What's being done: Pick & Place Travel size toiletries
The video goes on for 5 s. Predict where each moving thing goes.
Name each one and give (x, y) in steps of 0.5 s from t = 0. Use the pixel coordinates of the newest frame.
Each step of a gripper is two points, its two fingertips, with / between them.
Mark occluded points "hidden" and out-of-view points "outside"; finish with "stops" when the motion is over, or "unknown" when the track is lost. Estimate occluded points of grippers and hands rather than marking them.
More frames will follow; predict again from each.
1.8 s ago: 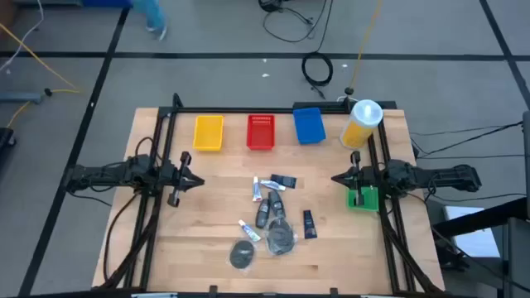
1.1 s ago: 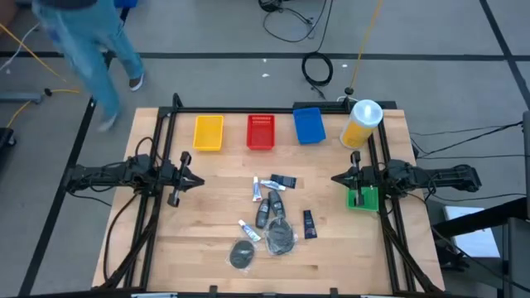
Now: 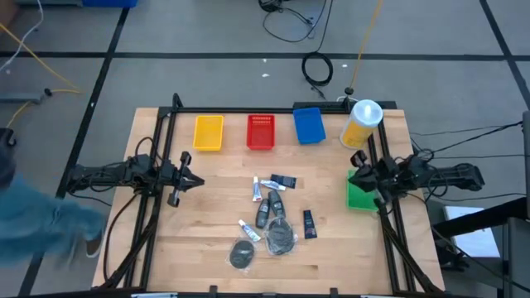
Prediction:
robot's left gripper: (205, 182)/(205, 184) (205, 181)/(205, 182) (206, 177)/(205, 178) (206, 170)/(206, 172) stops
robot's right gripper: (347, 183)/(347, 183) (314, 197)/(314, 196) (309, 217)/(310, 205) (306, 220)/(313, 210) (301, 219)/(305, 210) (308, 211)/(309, 210) (356, 200)/(358, 199) (361, 187)/(363, 187) (361, 184)/(362, 184) (355, 185)/(357, 184) (346, 182)/(349, 181)

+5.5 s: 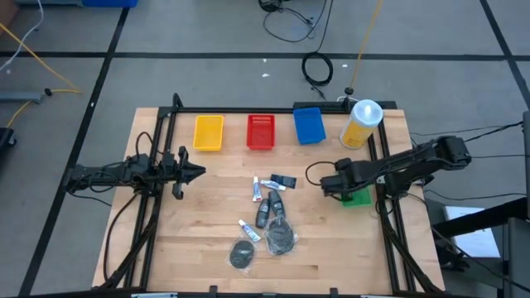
white toothpaste tube: (257, 190) (257, 190) (257, 190) (257, 190) (257, 189) (256, 189) (256, 189) (247, 181) (254, 148) (260, 130) (260, 134)
robot's left gripper: (206, 169)/(206, 171) (208, 171)/(208, 172) (229, 174)/(229, 175) (246, 172)/(247, 175) (253, 178)/(264, 185) (247, 185)/(258, 190) (251, 184)/(259, 188) (244, 182)/(245, 183) (261, 143)/(262, 144) (259, 128)/(260, 128) (259, 133)/(262, 134)
robot's right gripper: (342, 182)/(350, 179) (299, 176)/(304, 169) (283, 190)/(285, 182) (283, 191)/(286, 183) (287, 198)/(288, 190) stops

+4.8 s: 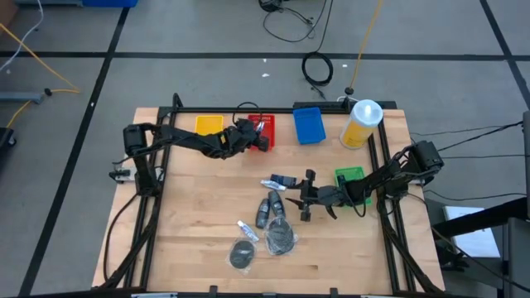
small gray bottle: (277, 204) (277, 204) (277, 204) (277, 204) (277, 204) (277, 204) (278, 206) (283, 197) (301, 157) (307, 128) (307, 125)
robot's left gripper: (259, 132)/(260, 132) (260, 134)/(268, 138) (262, 156)/(269, 167) (264, 173)/(270, 185) (262, 176)/(267, 188) (260, 175)/(266, 187) (260, 174)/(266, 186) (260, 174)/(266, 186) (260, 173)/(266, 186) (262, 170)/(268, 182) (264, 169)/(270, 181)
robot's right gripper: (284, 197)/(286, 188) (285, 197)/(287, 188) (293, 191)/(296, 180) (291, 186)/(295, 172) (289, 200)/(290, 186) (272, 201)/(277, 190) (270, 206)/(275, 197) (278, 206)/(281, 196) (296, 163)/(303, 156) (299, 119)/(308, 117) (300, 121)/(308, 119)

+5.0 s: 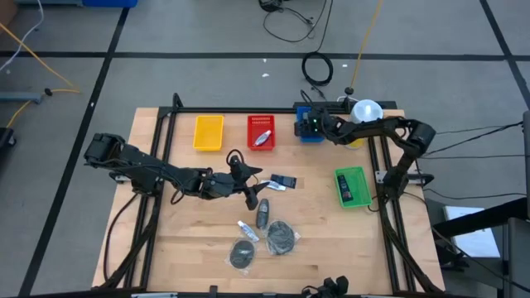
white toothpaste tube: (273, 185) (273, 185) (273, 185) (273, 185) (273, 185) (273, 185) (273, 185) (273, 185) (274, 186) (275, 188) (268, 166)
robot's left gripper: (264, 169)/(270, 181) (264, 169)/(270, 181) (249, 169)/(253, 183) (247, 190)/(247, 205) (257, 208)/(255, 222) (267, 211)/(264, 226) (260, 197)/(267, 210) (261, 174)/(263, 186) (266, 178)/(266, 188) (267, 187)/(267, 189) (263, 182)/(263, 182)
robot's right gripper: (300, 121)/(308, 119) (299, 115)/(310, 113) (280, 158)/(285, 146) (288, 203)/(289, 189) (292, 210)/(292, 196) stops

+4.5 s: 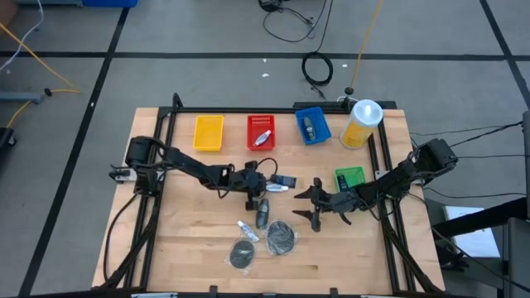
white toothpaste tube: (275, 188) (268, 166) (262, 143) (258, 131) stops
robot's left gripper: (267, 187)/(267, 189) (263, 182)/(263, 182) (253, 136)/(253, 136) (256, 136)/(257, 137) (259, 137)/(265, 142) (268, 169)/(271, 177) (260, 174)/(264, 180) stops
robot's right gripper: (292, 210)/(293, 198) (292, 210)/(293, 197) (291, 207)/(294, 195) (291, 207)/(293, 195) (291, 207)/(294, 195) (287, 186)/(290, 171) (275, 185)/(276, 170) (276, 181)/(277, 175) (315, 185)/(318, 182) (348, 186)/(352, 184) (350, 185)/(354, 183)

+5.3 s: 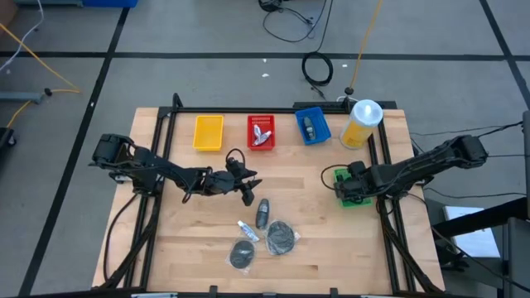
plastic-wrapped round black pad: (281, 236) (281, 236) (281, 236) (281, 236) (281, 236) (280, 237) (278, 236) (277, 225) (281, 207) (278, 201) (276, 197)
robot's left gripper: (259, 173)/(262, 180) (260, 174)/(263, 181) (264, 186)/(264, 195) (260, 200)/(258, 210) (252, 204)/(252, 213) (262, 208)/(262, 216) (265, 209)/(266, 218) (267, 203)/(267, 211) (270, 184)/(272, 198) (272, 185)/(273, 198) (273, 192)/(273, 195)
robot's right gripper: (350, 184)/(356, 182) (346, 183)/(354, 180) (320, 184)/(322, 179) (303, 210)/(302, 202) (295, 223)/(294, 212) (280, 233)/(278, 222) (274, 227)/(273, 220) (275, 213)/(275, 213) (282, 200)/(282, 200) (279, 192)/(279, 192) (279, 191)/(279, 191)

